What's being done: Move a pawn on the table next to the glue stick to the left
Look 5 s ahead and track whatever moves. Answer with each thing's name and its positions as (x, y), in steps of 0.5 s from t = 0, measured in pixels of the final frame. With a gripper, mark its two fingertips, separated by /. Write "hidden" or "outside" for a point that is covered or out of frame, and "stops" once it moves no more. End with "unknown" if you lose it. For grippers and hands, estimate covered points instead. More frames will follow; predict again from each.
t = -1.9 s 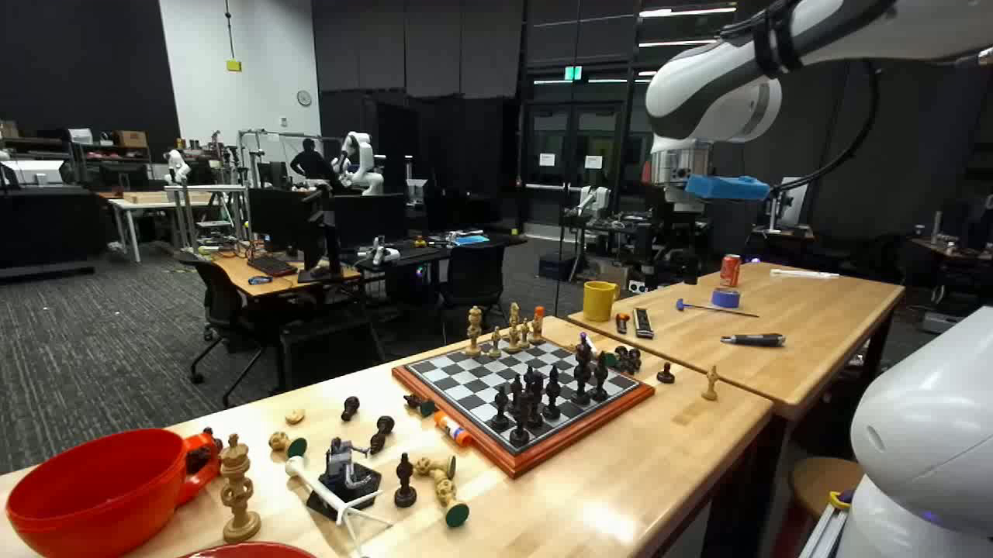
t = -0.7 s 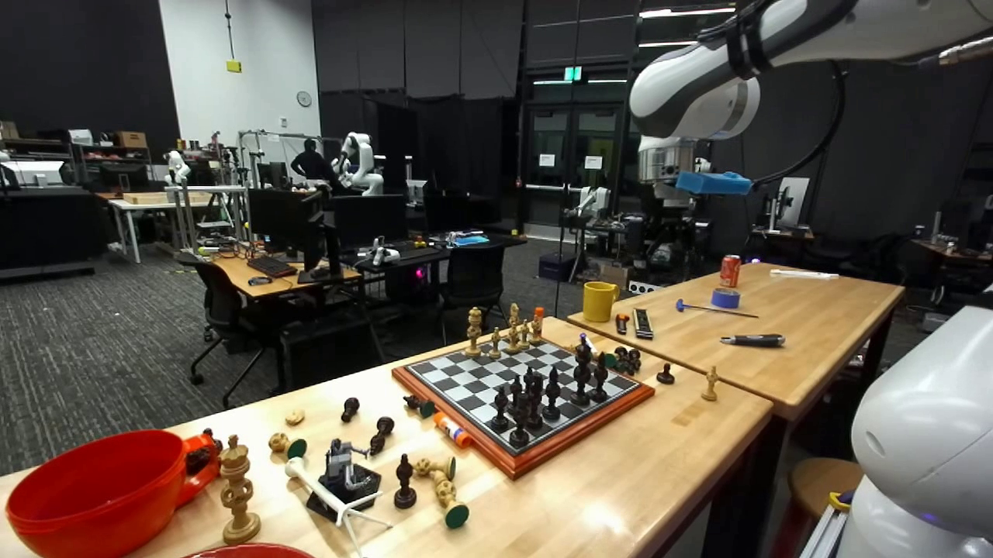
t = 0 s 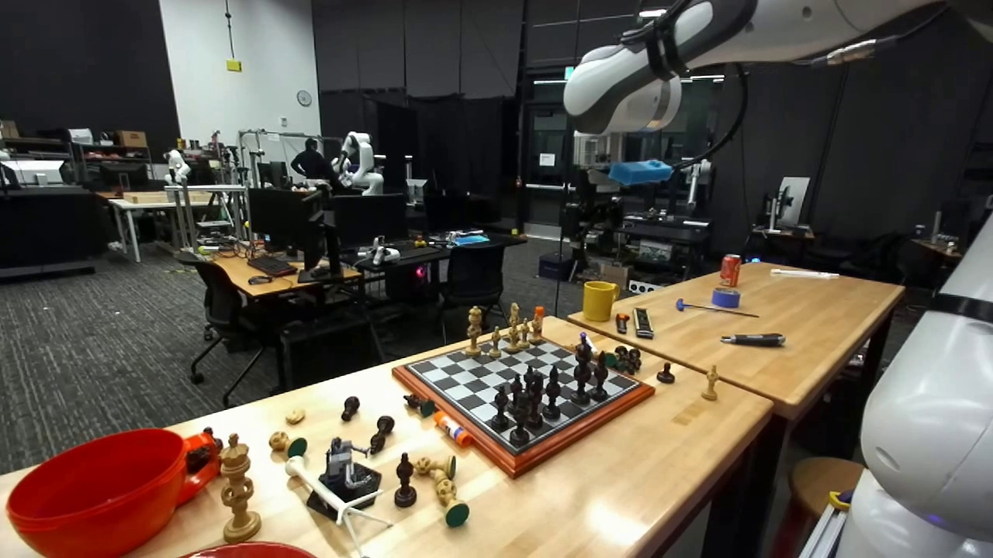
gripper: (605, 255)/(577, 263) (570, 256)/(544, 266) (566, 257)/(540, 267) (518, 269)/(497, 281) (481, 275)/(466, 287) (443, 269)/(430, 281) (385, 295)/(379, 307) (375, 309)/(376, 319) (370, 316)/(371, 327) (330, 339)/(332, 349) (306, 354)/(309, 363)

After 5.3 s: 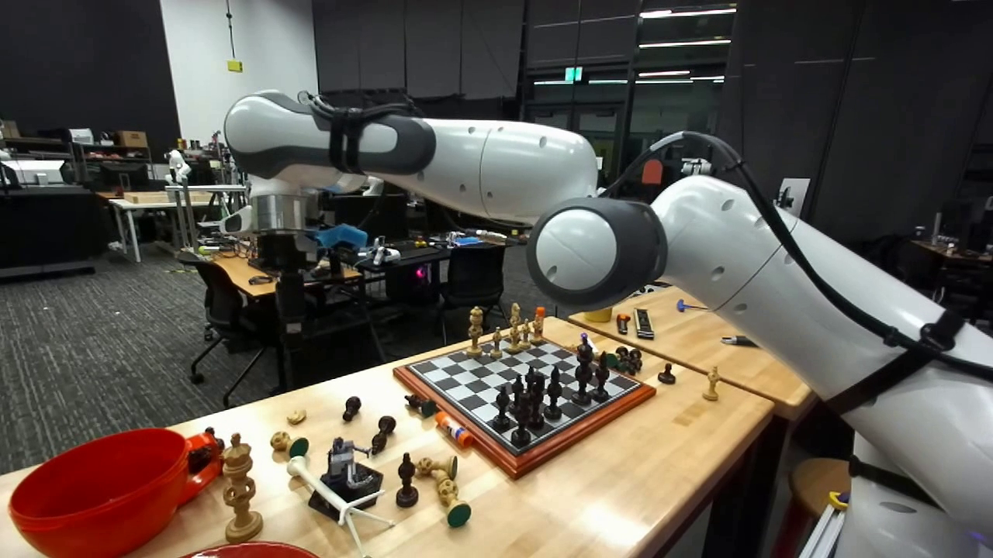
gripper: (290, 345)/(295, 351) (246, 356)/(252, 364) (255, 367)/(257, 385) (242, 355)/(229, 382) (236, 339)/(194, 376) (328, 308)/(295, 333) (353, 324)/(327, 343) (359, 350)/(333, 371) (350, 365)/(323, 385) (347, 381)/(318, 400) (339, 392)/(305, 407)

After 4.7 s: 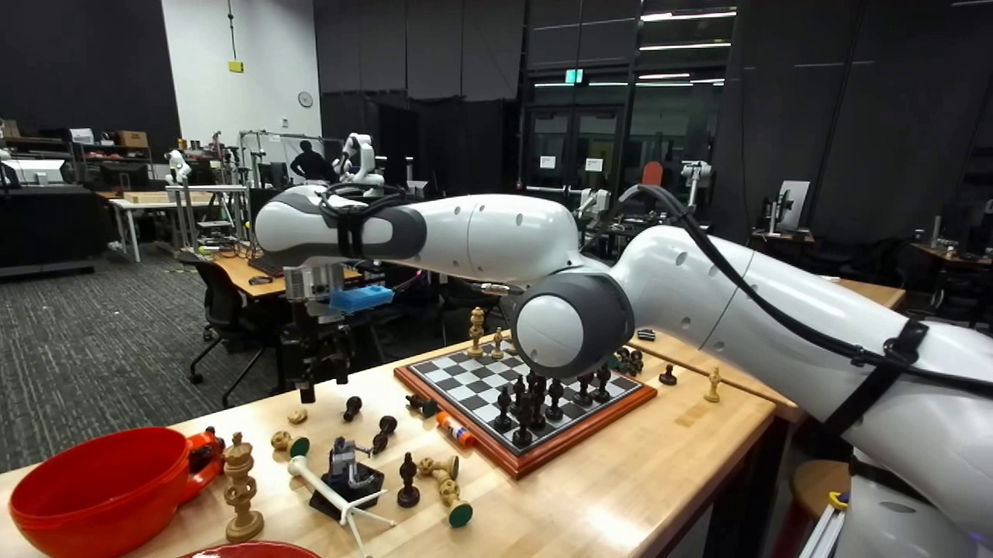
black chess pawn: (354, 408) (354, 408) (359, 409) (364, 411) (365, 412) (365, 412) (365, 411) (363, 407) (360, 403) (357, 398) (343, 389)
gripper: (342, 385)/(311, 402) (346, 398)/(312, 412) (371, 403)/(339, 417) (392, 401)/(367, 415) (407, 396)/(388, 412) (396, 393)/(381, 410) (386, 393)/(372, 411) (380, 395)/(373, 408) (375, 397)/(372, 403) (371, 397)/(369, 403) (360, 391)/(358, 397)

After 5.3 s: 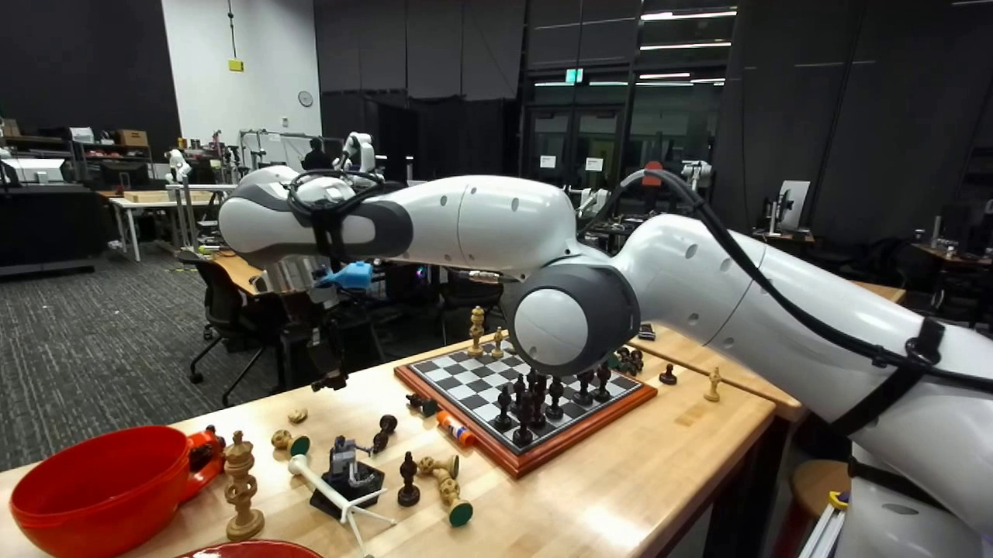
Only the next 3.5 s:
black chess pawn: (329, 381) (288, 381) (264, 392) (255, 407) (259, 428) (300, 417) stops
gripper: (343, 382)/(341, 389) (302, 382)/(303, 388) (275, 395)/(279, 400) (262, 410)/(267, 415) (257, 414)/(265, 421) (256, 403)/(271, 416) (279, 392)/(289, 406) (331, 349)/(325, 366)

